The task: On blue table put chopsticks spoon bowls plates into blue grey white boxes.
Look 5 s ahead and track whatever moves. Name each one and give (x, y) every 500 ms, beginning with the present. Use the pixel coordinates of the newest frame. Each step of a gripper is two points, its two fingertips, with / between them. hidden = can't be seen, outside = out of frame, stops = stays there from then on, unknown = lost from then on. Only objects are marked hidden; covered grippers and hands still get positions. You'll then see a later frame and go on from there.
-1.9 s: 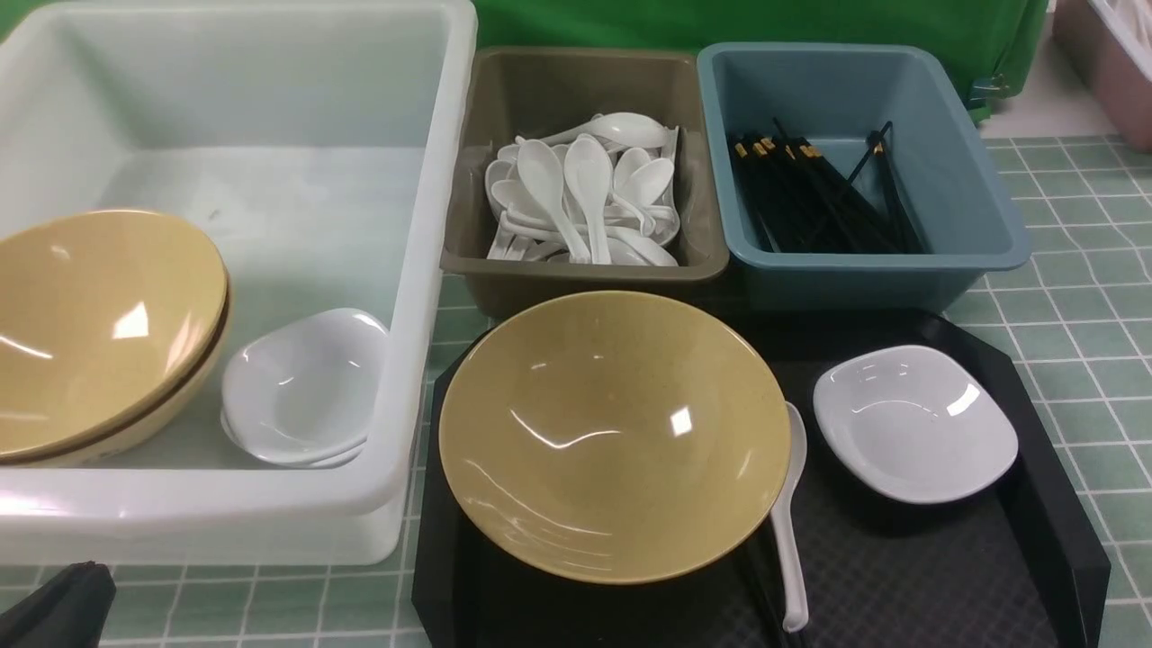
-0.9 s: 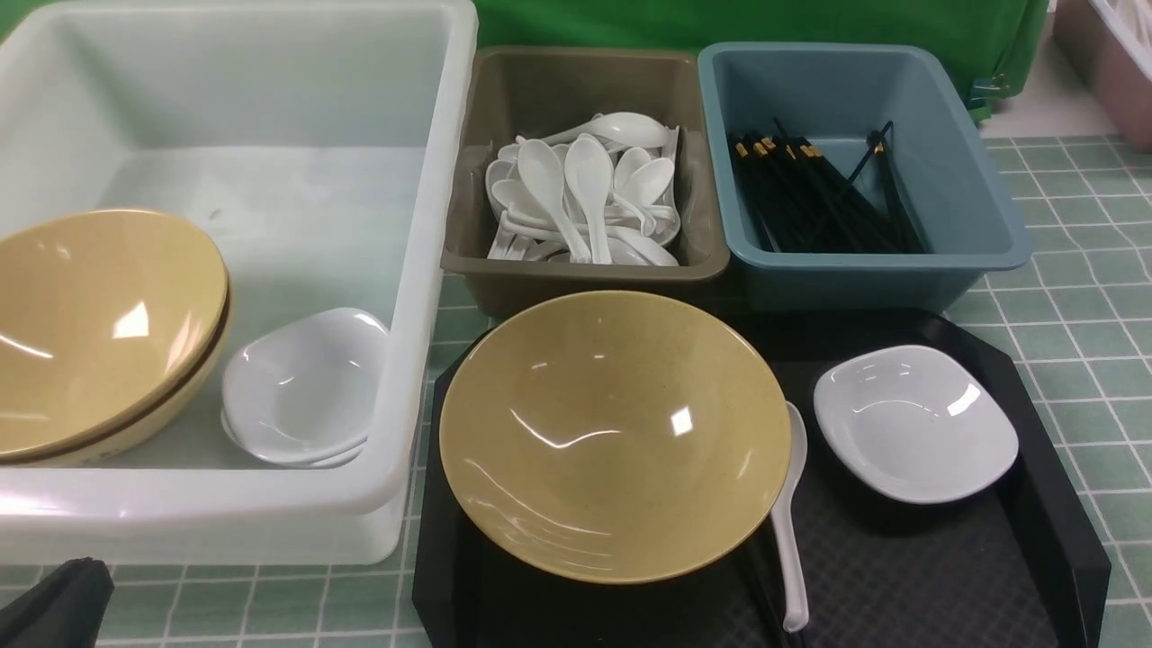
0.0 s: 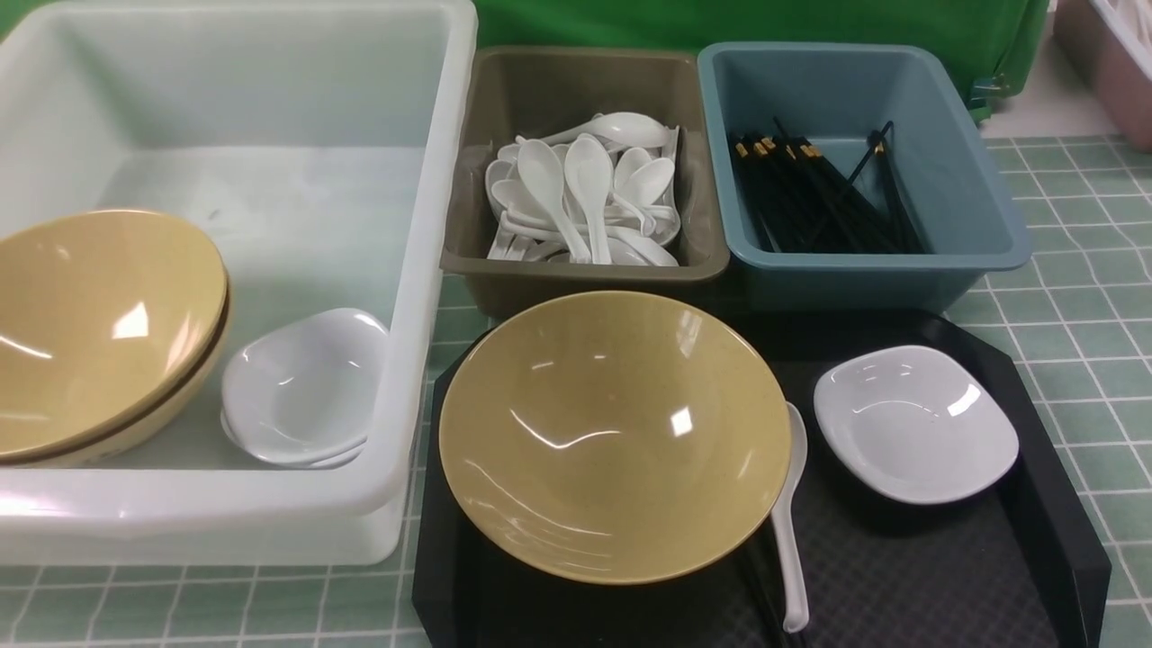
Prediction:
large tan bowl: (614, 436) (614, 436) (614, 436) (627, 439) (646, 444) (650, 445) (679, 457) (666, 378) (373, 254) (92, 219) (67, 292)
robot's left gripper: outside (194, 233)/(194, 233) (639, 405)/(640, 405) (749, 462)/(750, 462) (654, 339)/(663, 344) (517, 318)/(576, 353) (570, 394)/(612, 413) (591, 339)/(592, 339) (81, 57)/(82, 57) outside outside
robot's right gripper: outside outside (1054, 601)/(1059, 599) (1020, 625)/(1024, 622) (1020, 597)/(1024, 594) (1020, 588)/(1025, 584) (1019, 585)/(1025, 581) stops

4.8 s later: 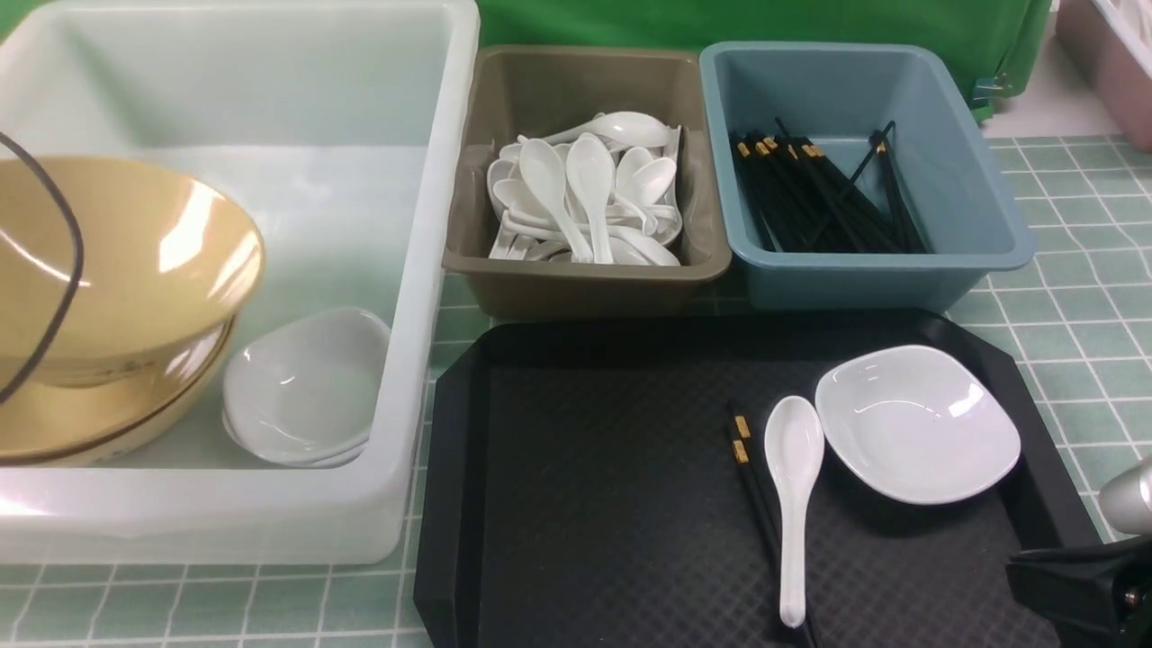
large tan bowl: (81, 270) (45, 324) stops
white soup spoon: (792, 508) (792, 508) (792, 508) (792, 508) (788, 503) (749, 388) (667, 207) (618, 181) stops
pair of black chopsticks: (770, 533) (770, 533) (770, 533) (770, 533) (759, 534) (742, 536) (742, 536) (742, 536) (742, 536) (742, 536) (736, 549)
robot's left gripper: outside outside outside (43, 345)/(43, 346) outside outside outside outside outside outside outside
robot's right gripper: (1017, 580)/(1028, 573) (1016, 581)/(1028, 573) (979, 618)/(1008, 605) (814, 498)/(867, 495) (753, 472)/(794, 469) (725, 421)/(732, 419) (638, 96)/(652, 89) (706, 200)/(756, 171) (737, 575)/(786, 535) (703, 560)/(750, 528) (719, 552)/(736, 540)

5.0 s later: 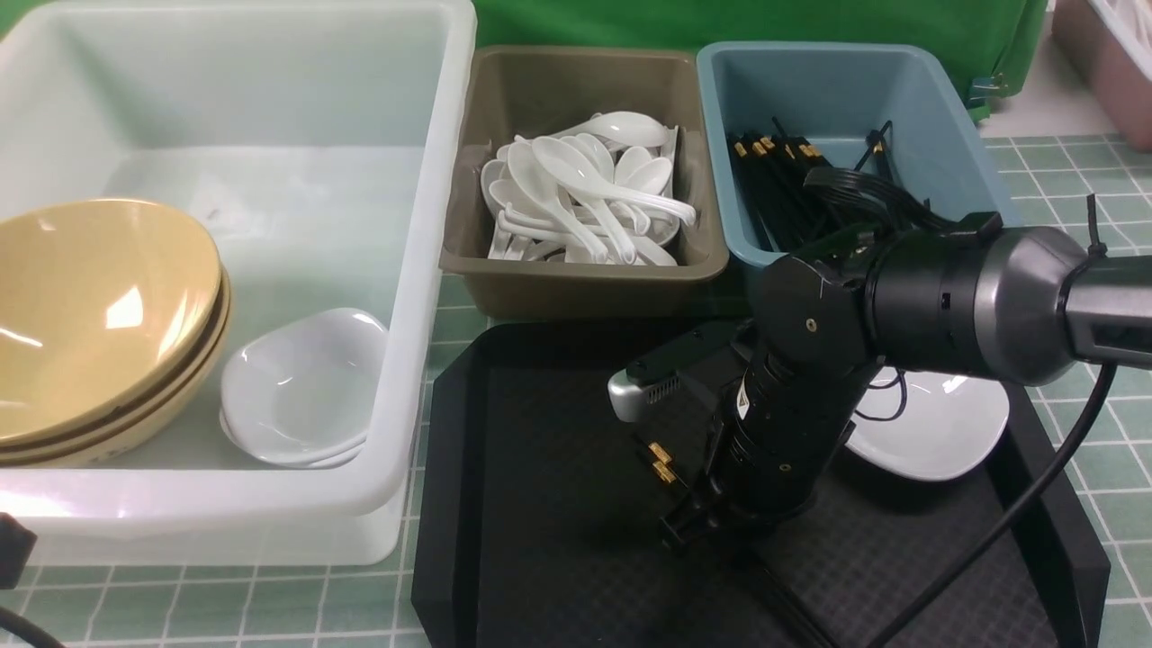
pair of black chopsticks: (736, 549) (742, 509) (756, 140) (791, 152) (805, 166) (806, 181) (806, 191) stops
small white dish: (909, 401) (909, 401) (909, 401) (909, 401) (909, 404) (909, 409) (907, 427) (904, 447) (904, 445) (817, 473) (596, 284)
robot's right gripper: (719, 552)/(736, 540) (709, 500)/(727, 488) (721, 123)/(743, 111) (805, 60)/(824, 57) (778, 163)/(825, 151) (945, 291)/(1006, 264) (792, 488)/(843, 452) (899, 400)/(958, 379) (894, 419)/(952, 403) (863, 451)/(878, 448) (680, 245)/(687, 244)

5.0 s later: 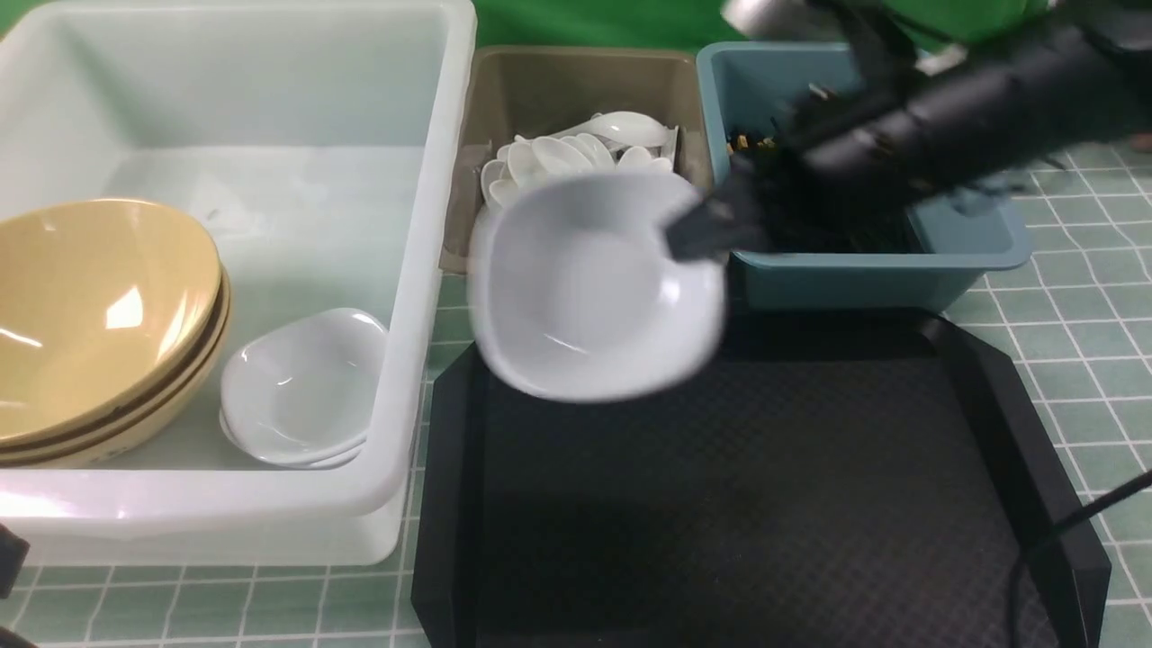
small white dish: (596, 284) (465, 309) (334, 334) (302, 356) (310, 379) stops
robot's left gripper: outside outside outside outside outside outside (9, 405)/(9, 405) (111, 487)/(111, 487) (160, 542)/(160, 542) (168, 553)/(168, 553) (173, 559)/(173, 560)
robot's right gripper: (680, 245)/(687, 244) (368, 215)/(377, 210) (350, 293)/(359, 287) (302, 298)/(348, 278) (351, 178)/(396, 156) outside (1110, 376)/(1116, 372) (1073, 423)/(1080, 418) outside outside outside

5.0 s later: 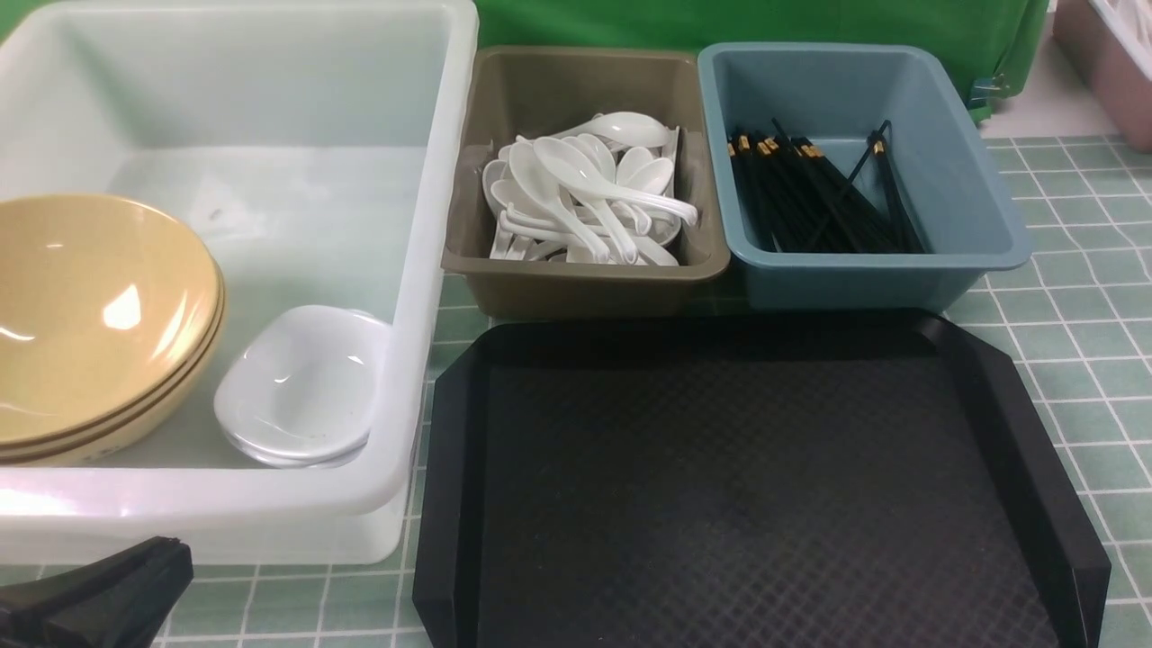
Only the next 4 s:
robot's left gripper: (173, 559)/(173, 560) (173, 560)/(173, 560) (105, 569)/(105, 569) (51, 596)/(51, 596) (79, 589)/(79, 589) (88, 588)/(88, 589) stops

